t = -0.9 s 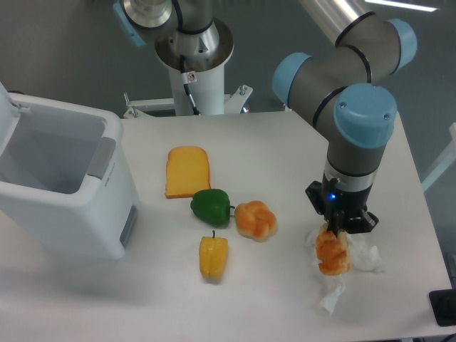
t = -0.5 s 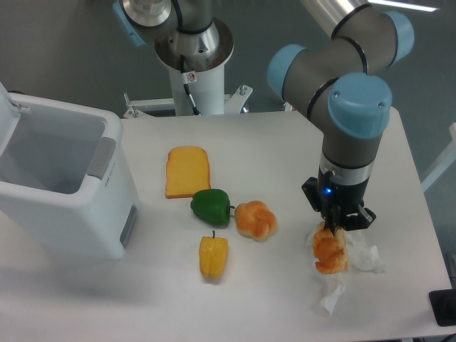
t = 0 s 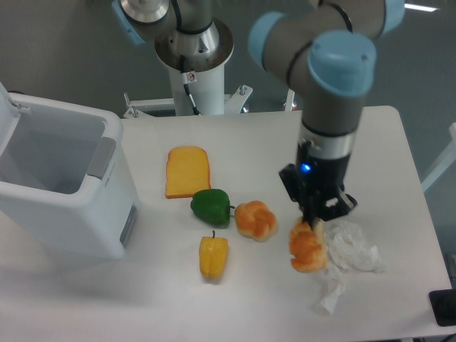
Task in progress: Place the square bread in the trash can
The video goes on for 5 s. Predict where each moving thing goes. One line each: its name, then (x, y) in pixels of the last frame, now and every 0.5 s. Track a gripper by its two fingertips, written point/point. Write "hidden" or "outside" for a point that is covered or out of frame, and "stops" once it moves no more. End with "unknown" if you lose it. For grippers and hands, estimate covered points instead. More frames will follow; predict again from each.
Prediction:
golden-brown square pastry bread: (308, 247) (220, 212) (100, 171) (47, 157) (49, 158) (54, 161) (61, 165) hidden hidden hidden hidden
gripper: (317, 231)/(309, 226) (237, 192)/(229, 187) (105, 145)/(97, 139) (53, 132)/(37, 117) (65, 136)/(32, 105) (69, 141)/(36, 110) (73, 147)/(40, 115) (99, 157)/(63, 128) (113, 158)/(74, 130) (206, 173)/(163, 150) (288, 195)/(250, 171)

